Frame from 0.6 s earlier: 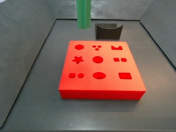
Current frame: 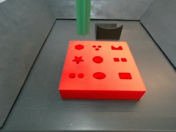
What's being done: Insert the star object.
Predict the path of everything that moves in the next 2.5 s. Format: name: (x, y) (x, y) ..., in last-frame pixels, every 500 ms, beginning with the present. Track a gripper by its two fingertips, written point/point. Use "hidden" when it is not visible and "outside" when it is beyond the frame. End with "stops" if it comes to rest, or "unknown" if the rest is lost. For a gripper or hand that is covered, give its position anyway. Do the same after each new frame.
green star-shaped peg: (83, 8) (85, 18) (82, 24) (78, 31) (78, 37) (79, 40)
robot gripper: outside outside (73, 9)/(90, 11) (69, 20)/(86, 23) (71, 27)/(86, 29) (71, 31)/(87, 33)

